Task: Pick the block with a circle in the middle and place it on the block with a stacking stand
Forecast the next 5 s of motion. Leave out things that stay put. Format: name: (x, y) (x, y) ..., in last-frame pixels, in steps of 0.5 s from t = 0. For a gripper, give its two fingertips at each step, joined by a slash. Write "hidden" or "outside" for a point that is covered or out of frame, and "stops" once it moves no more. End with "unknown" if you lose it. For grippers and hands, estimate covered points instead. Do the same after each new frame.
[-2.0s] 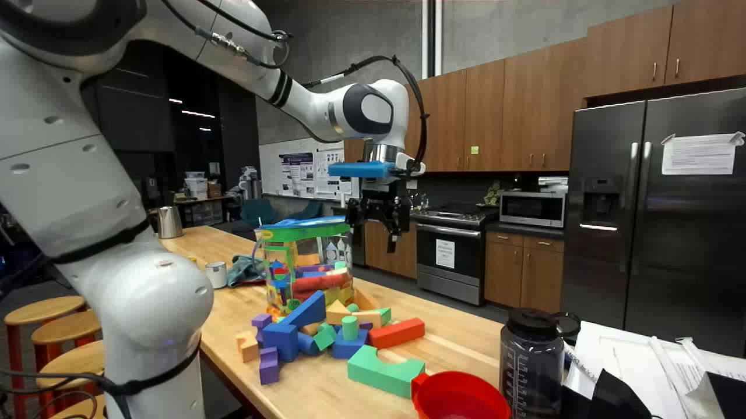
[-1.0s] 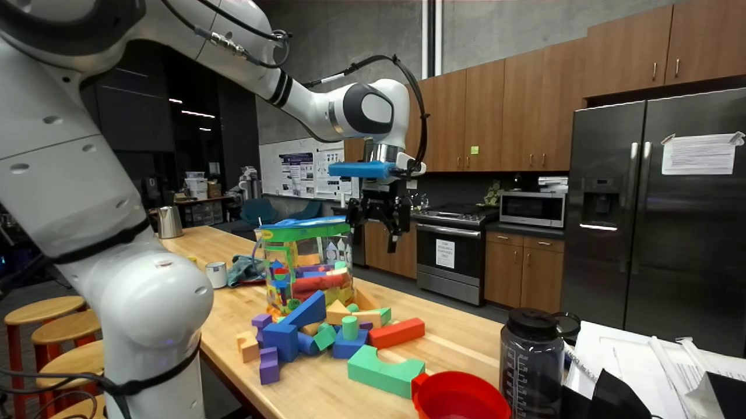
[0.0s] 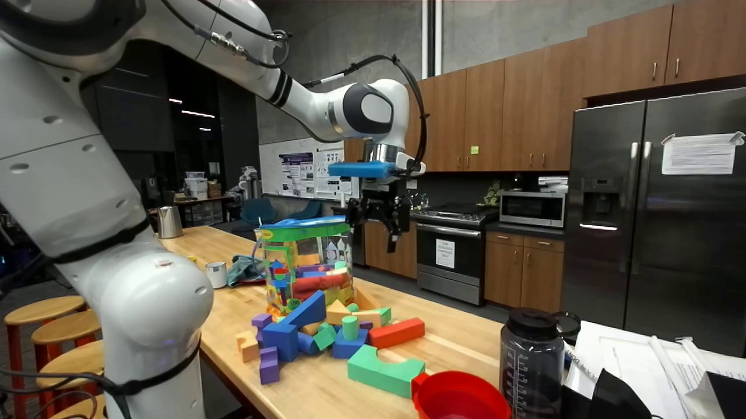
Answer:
gripper: (390, 255)/(358, 248) (383, 260)/(357, 257) (379, 251)/(363, 251) (378, 252)/(364, 252) (365, 252)/(354, 252) (332, 265)/(330, 265) (334, 264)/(334, 264) (339, 261)/(342, 260) stops

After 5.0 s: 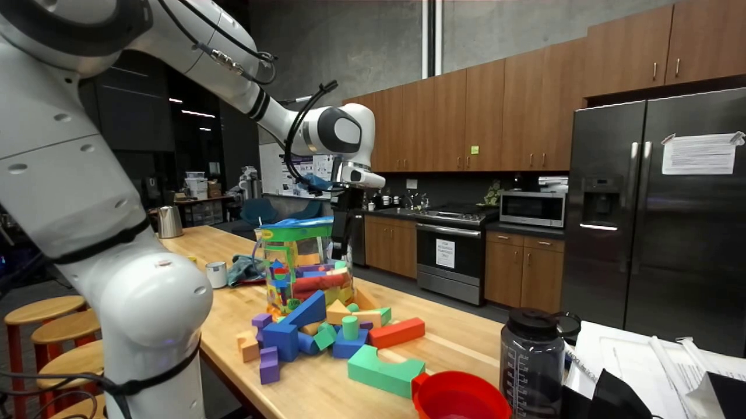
gripper: (337, 261)/(342, 256) (337, 261)/(342, 257) (336, 267)/(339, 261) (323, 296)/(325, 289) (327, 311)/(325, 301) (327, 329)/(321, 319) (331, 335)/(323, 323) (331, 337)/(322, 325) (330, 339)/(321, 327) (331, 339)/(322, 327) (348, 342)/(336, 333)

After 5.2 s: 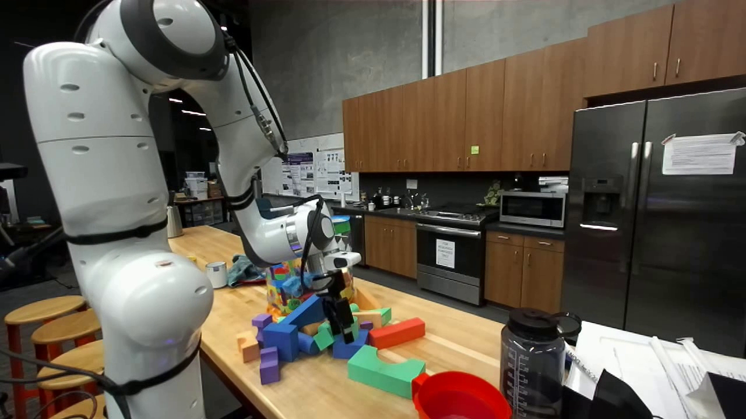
gripper: (350, 343)/(338, 335) (348, 344)/(337, 335) (331, 343)/(324, 337) (330, 335)/(325, 332) (335, 334)/(330, 331) (337, 328)/(333, 324) (336, 312)/(334, 304) (354, 312)/(350, 308) (366, 315)/(362, 312) (368, 313)/(365, 309) (363, 324)/(359, 317)

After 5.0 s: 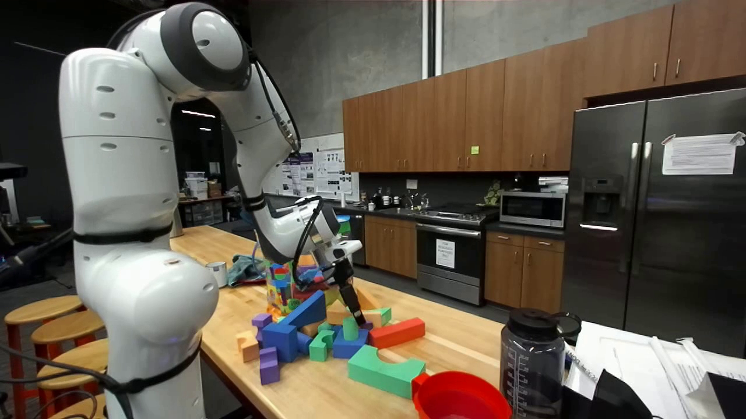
orange block with round hole: (367, 319) (368, 319) (370, 320) (371, 321) (373, 323) (374, 325) (375, 324) (388, 307) (376, 306) (360, 310) (350, 311)
gripper: (363, 324)/(359, 317) (369, 328)/(363, 320) (377, 325)/(368, 318) (379, 323)/(369, 317) (378, 325)/(370, 320) (375, 325)/(373, 323) (376, 324)/(374, 322) (387, 305)/(385, 304) (383, 304)/(380, 304) (360, 307)/(357, 308) (350, 309)/(347, 309)

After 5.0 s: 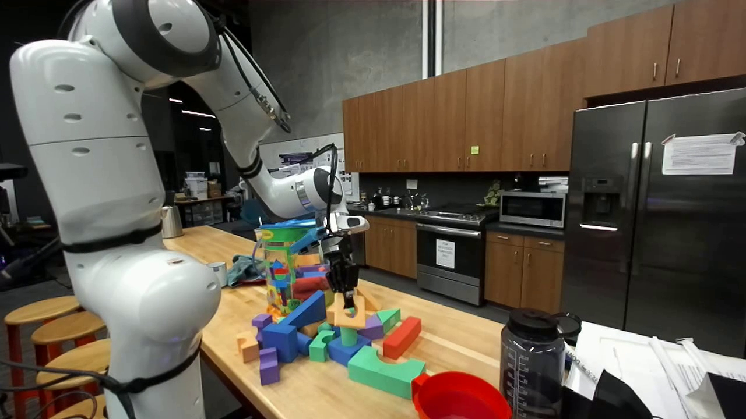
orange block with round hole: (350, 311) (352, 316) (352, 319) (349, 320) (351, 319) (354, 316) (354, 318) (353, 320) (352, 318) (340, 342) (333, 362)
gripper: (350, 309)/(347, 309) (353, 314)/(349, 315) (353, 315)/(349, 316) (350, 317)/(346, 318) (351, 317)/(347, 318) (356, 310)/(352, 311) (356, 312)/(352, 313) (355, 317)/(351, 318) (358, 314)/(349, 316) (364, 306)/(347, 310) (368, 304)/(351, 308)

